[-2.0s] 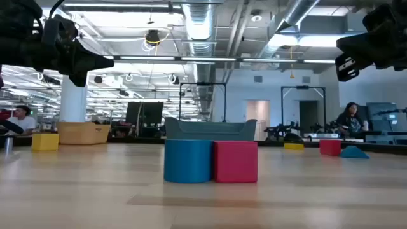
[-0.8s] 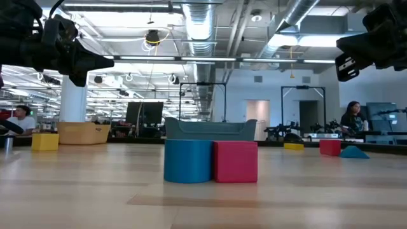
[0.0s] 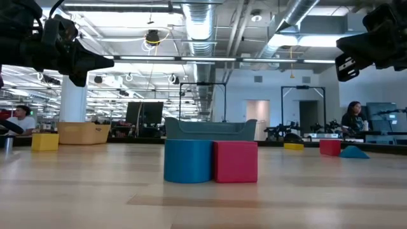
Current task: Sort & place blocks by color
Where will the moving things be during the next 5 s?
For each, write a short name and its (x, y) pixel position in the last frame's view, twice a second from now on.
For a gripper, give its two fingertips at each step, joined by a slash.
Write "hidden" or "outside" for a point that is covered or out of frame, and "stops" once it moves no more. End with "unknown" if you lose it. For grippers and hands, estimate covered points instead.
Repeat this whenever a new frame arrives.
red rectangular block: (330, 147) (330, 147) (330, 147) (330, 147) (330, 147) (330, 147) (330, 147) (333, 147) (313, 142) (284, 118) (252, 82)
robot's left gripper: (114, 66)/(114, 66) (114, 66)/(114, 66) (112, 37)/(112, 37) (105, 47)/(105, 47) (120, 56)/(120, 56) (129, 74)/(130, 72) (126, 85)/(131, 79) (125, 85)/(130, 79) (124, 79)/(129, 73) (130, 75)/(137, 63) (135, 69)/(139, 58)
robot's right gripper: (339, 46)/(338, 47) (339, 46)/(338, 47) (318, 32)/(318, 32) (309, 85)/(309, 85) (311, 97)/(311, 98) (327, 127)/(330, 127) (312, 139)/(331, 142) (324, 153)/(336, 153) (304, 145)/(308, 146) (272, 121)/(275, 122) (240, 78)/(243, 80)

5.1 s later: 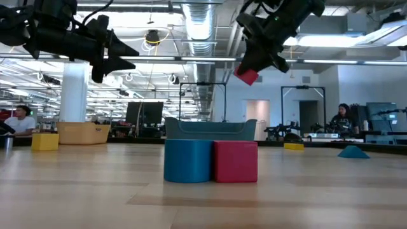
red rectangular block: (246, 74) (230, 55) (210, 74) (216, 111) hidden hidden hidden hidden hidden hidden hidden
red cube: (235, 162) (235, 162) (235, 162) (235, 162) (235, 162) (235, 162) (235, 162) (235, 162) (230, 158) (230, 123) (230, 99)
robot's left gripper: (136, 66)/(139, 55) (137, 65)/(140, 56) (156, 61)/(161, 51) (176, 55)/(183, 44) (176, 44)/(184, 31) (174, 28)/(181, 8) (167, 38)/(168, 19) (155, 55)/(155, 41) (155, 60)/(159, 48) (143, 75)/(150, 61) (140, 77)/(151, 60)
robot's right gripper: (238, 73)/(240, 75) (220, 52)/(222, 54) (203, 72)/(203, 75) (209, 117)/(208, 119) (209, 120)/(209, 123) (210, 57)/(208, 69) (229, 65)/(217, 91) (259, 170)/(243, 164) (240, 156)/(230, 157) (266, 121)/(260, 125) (224, 92)/(226, 95)

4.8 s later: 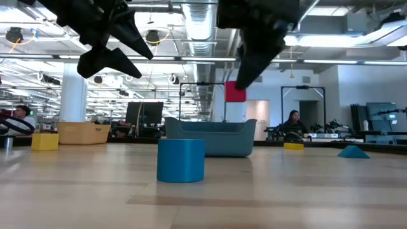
red cube: (235, 92) (223, 110) (214, 119) hidden hidden hidden hidden hidden hidden hidden hidden
robot's left gripper: (141, 76)/(152, 60) (137, 71)/(148, 52) (148, 44)/(156, 22) (149, 42)/(157, 20) (150, 45)/(160, 25) (153, 54)/(164, 36) (154, 57)/(165, 41) (154, 58)/(165, 40) (163, 67)/(174, 52) (196, 86)/(207, 76) (192, 118)/(191, 120)
robot's right gripper: (238, 89)/(237, 91) (222, 108)/(225, 110) (210, 114)/(219, 119) (202, 104)/(214, 111) (194, 110)/(207, 115) (199, 131)/(208, 130) (203, 130)/(204, 131) (206, 123)/(206, 123) (211, 83)/(211, 83) (240, 77)/(240, 77) (265, 87)/(266, 89)

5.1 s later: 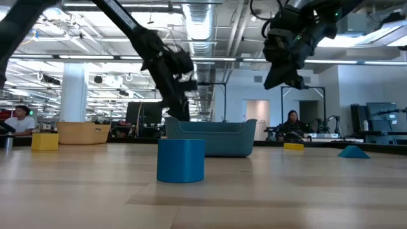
flat red plank: hidden hidden hidden (212, 80) (218, 72) (222, 80) (227, 87) (224, 111) hidden hidden hidden
robot's left gripper: (189, 127)/(186, 129) (193, 145)/(187, 148) (195, 134)/(195, 135) (205, 82)/(204, 83) (211, 74)/(210, 75) (211, 74)/(211, 75) (183, 81)/(186, 82) (165, 72)/(172, 74) (155, 63)/(161, 65) (155, 61)/(158, 63) (155, 66)/(155, 68)
robot's right gripper: (263, 85)/(265, 87) (258, 79)/(261, 85) (250, 90)/(255, 95) (222, 66)/(229, 82) (221, 62)/(226, 76) (221, 66)/(223, 70) (235, 86)/(236, 89) (227, 112)/(228, 115) (223, 101)/(228, 112) (293, 95)/(297, 100) (375, 133)/(374, 130)

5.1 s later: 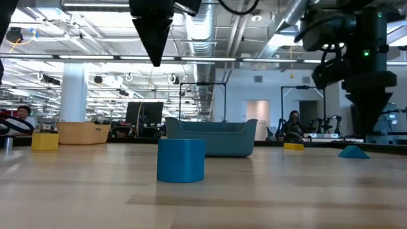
blue triangular block: (353, 153) (353, 153) (353, 153) (351, 153) (322, 141) (262, 92) (194, 4) hidden hidden hidden hidden
robot's left gripper: (157, 65)/(157, 67) (183, 63)/(185, 60) (182, 62)/(184, 58) (173, 63)/(174, 60) (138, 48)/(137, 47) (145, 8)/(150, 2) outside outside outside outside outside
robot's right gripper: (367, 133)/(365, 130) (350, 139)/(345, 134) (359, 165)/(350, 156) (350, 160)/(347, 157) (321, 143)/(323, 142) (255, 87)/(260, 93) outside/(190, 2) outside outside outside outside

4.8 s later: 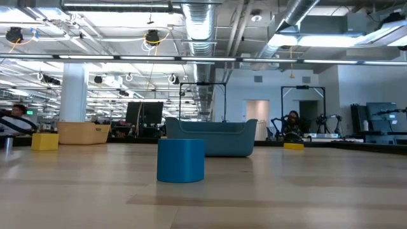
blue triangular block: hidden hidden hidden hidden hidden hidden hidden (142, 31) (127, 63) (102, 103) (89, 117)
robot's left gripper: outside outside outside outside outside outside outside (138, 15)/(146, 17) (141, 69)/(149, 70) (91, 104)/(102, 107) (80, 117)/(93, 119)
robot's right gripper: outside outside outside outside outside outside outside (213, 13)/(215, 25) (244, 26)/(247, 35) (249, 39)/(253, 47) (245, 43)/(250, 52)

